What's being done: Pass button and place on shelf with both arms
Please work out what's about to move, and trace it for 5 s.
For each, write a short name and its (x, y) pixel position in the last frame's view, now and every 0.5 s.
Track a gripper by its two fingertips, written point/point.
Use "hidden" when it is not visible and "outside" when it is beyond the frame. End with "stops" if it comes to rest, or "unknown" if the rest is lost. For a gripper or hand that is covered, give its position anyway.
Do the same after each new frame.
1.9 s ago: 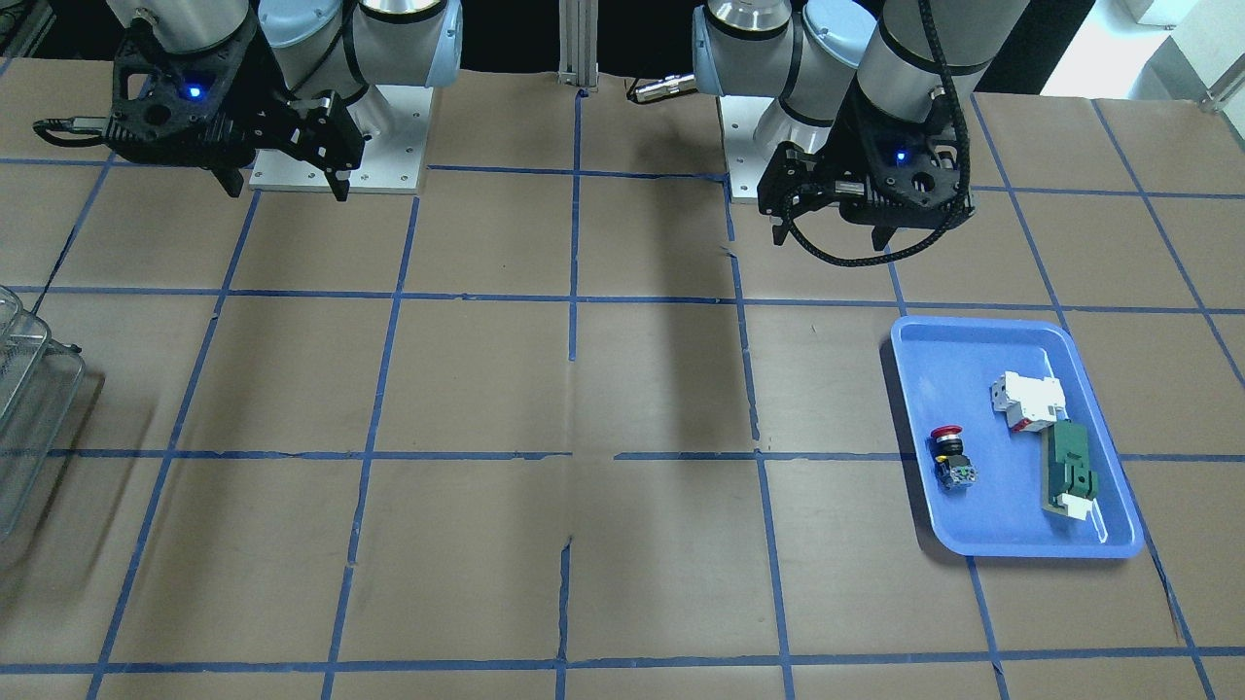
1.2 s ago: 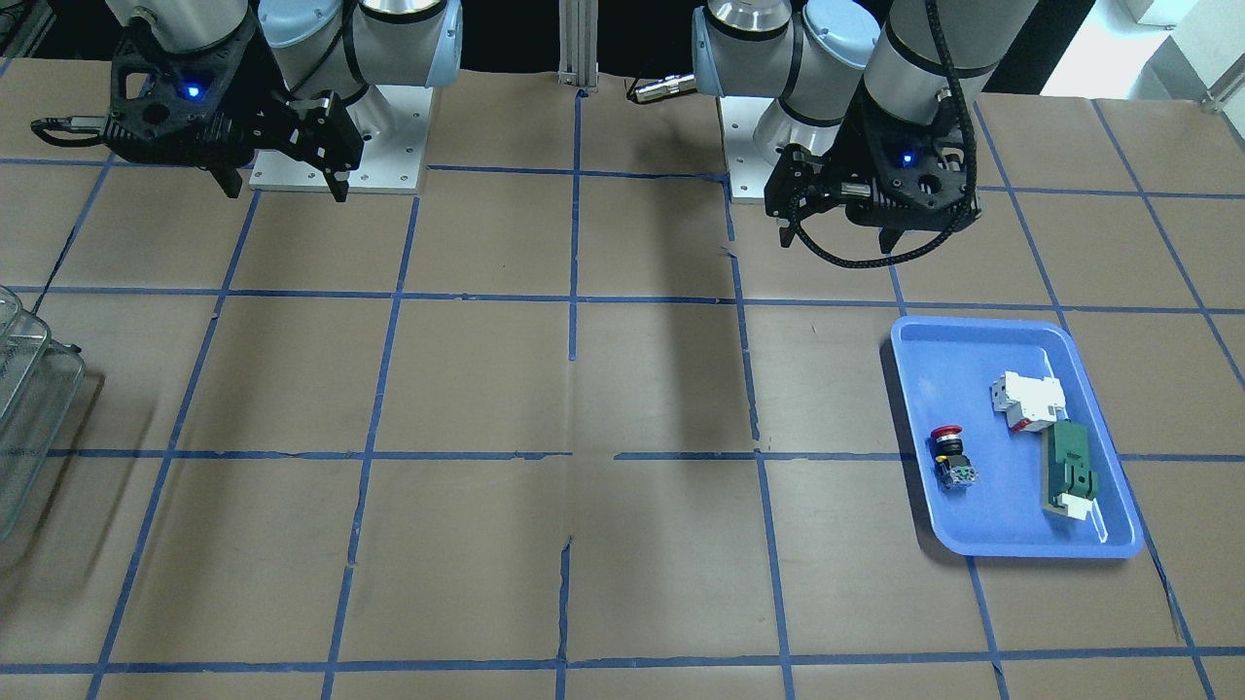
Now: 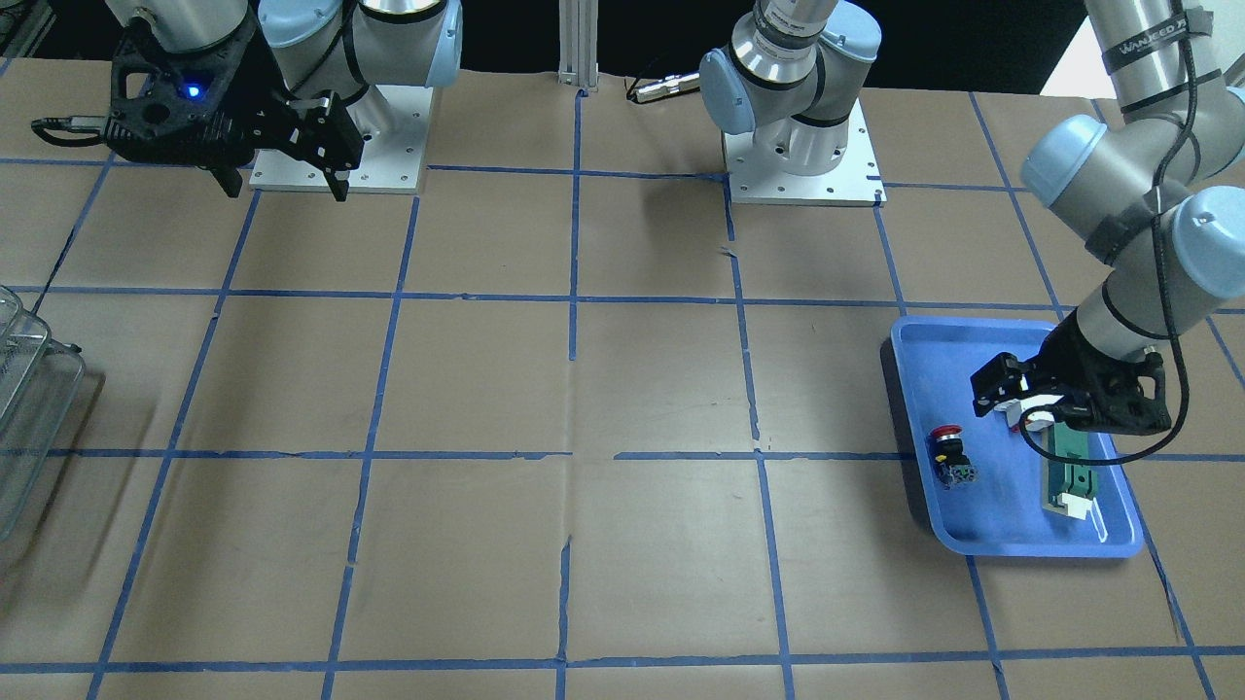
red push button: (953, 457) (953, 457) (953, 457) (953, 457) (953, 457) (970, 455) (871, 410) (730, 349) (619, 276) (515, 201) (479, 192)
robot's left gripper: (1049, 415)/(977, 410) (1003, 443)/(940, 436) (990, 446)/(931, 440) (974, 445)/(923, 439) (961, 445)/(935, 442) (981, 450)/(957, 442) (948, 442)/(926, 421) (768, 384)/(758, 356) (584, 281)/(585, 253) (526, 234)/(530, 209) (498, 239)/(499, 212)
robot's right gripper: (339, 197)/(239, 192) (341, 197)/(240, 193) (340, 197)/(239, 193) (340, 196)/(240, 191) (339, 197)/(240, 191) (341, 209)/(249, 194) (357, 225)/(291, 200) (382, 276)/(342, 237) (378, 296)/(369, 244) (383, 281)/(393, 211) (408, 233)/(416, 162)

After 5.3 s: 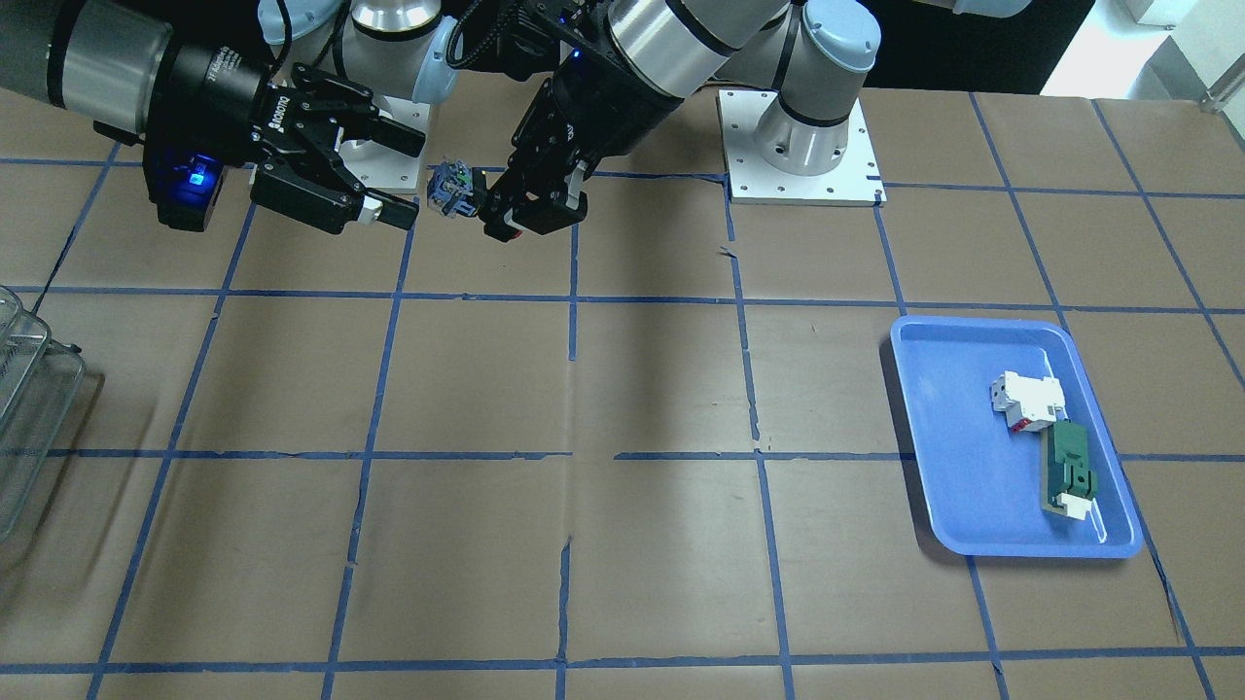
robot's left gripper: (491, 236)/(491, 208) (489, 233)/(489, 206) (488, 233)/(489, 205) (488, 229)/(488, 202) (486, 226)/(487, 198) (487, 227)/(488, 200) (487, 229)/(488, 202) (486, 231)/(487, 203) (485, 231)/(486, 204) (482, 231)/(483, 203) (489, 242)/(490, 181)
robot's right gripper: (419, 217)/(426, 148) (418, 217)/(426, 152) (424, 221)/(437, 152) (436, 237)/(446, 163) (463, 230)/(468, 157) (475, 223)/(477, 169) (480, 214)/(482, 174) stops

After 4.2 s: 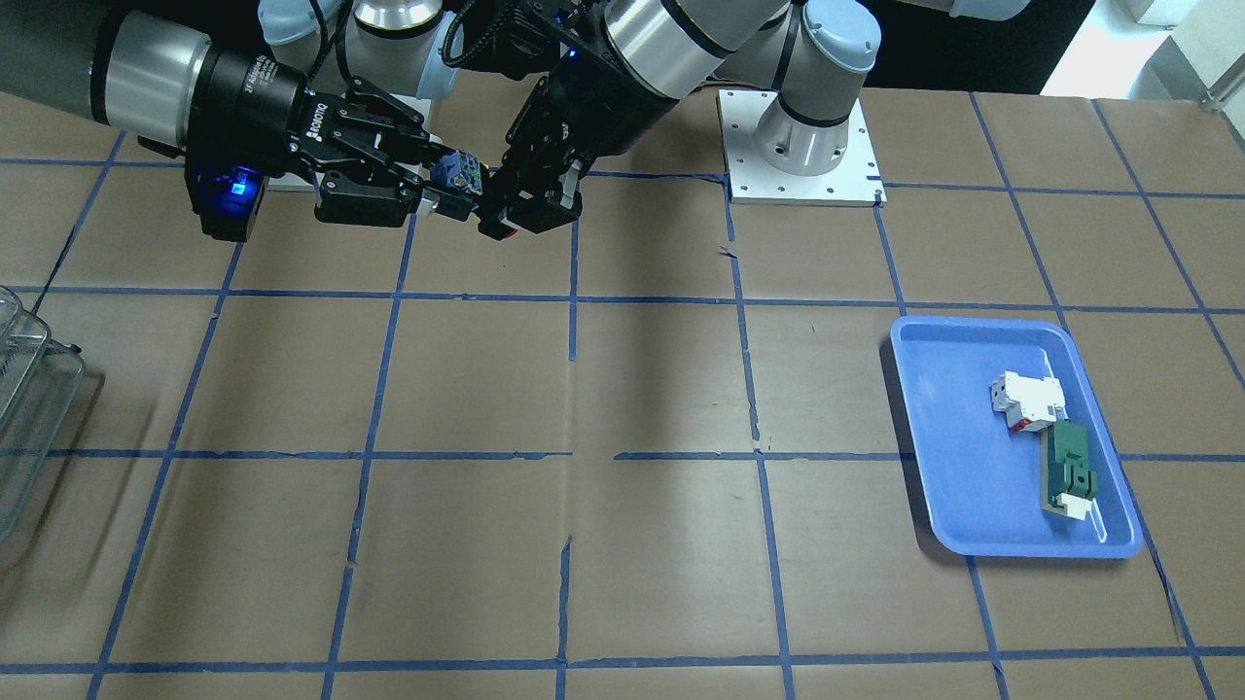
red push button: (465, 187) (463, 192) (461, 198) (459, 204) (292, 230) (117, 258) (23, 272) hidden hidden hidden hidden
robot's left gripper: (484, 231)/(485, 203) (483, 231)/(483, 203) (493, 244)/(494, 173) (548, 271)/(539, 196) (725, 319)/(676, 246) (878, 312)/(793, 260) (970, 283)/(870, 255) (945, 280)/(848, 276) (914, 278)/(822, 279) stops
robot's right gripper: (476, 210)/(479, 174) (475, 210)/(477, 174) (474, 208)/(477, 173) (459, 218)/(462, 183) (354, 259)/(347, 237) (159, 276)/(130, 265) outside outside outside outside outside

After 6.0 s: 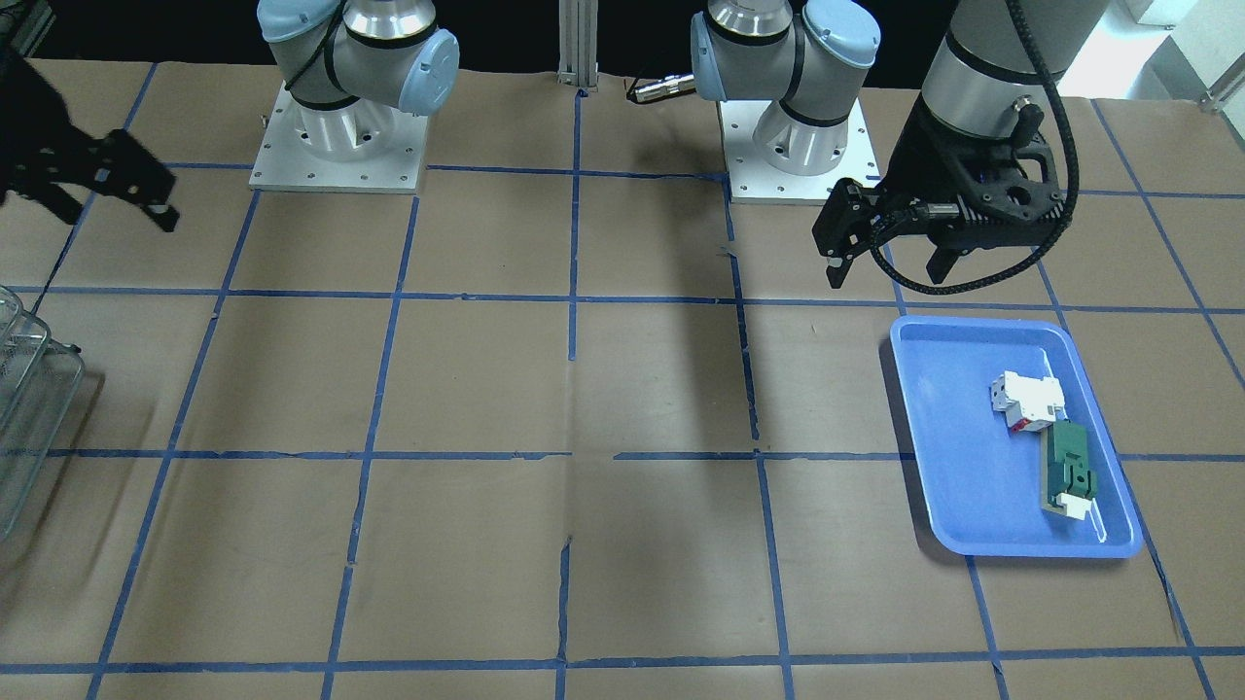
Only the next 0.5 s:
robot's right gripper: (169, 226)/(77, 218) (338, 183)/(243, 175)

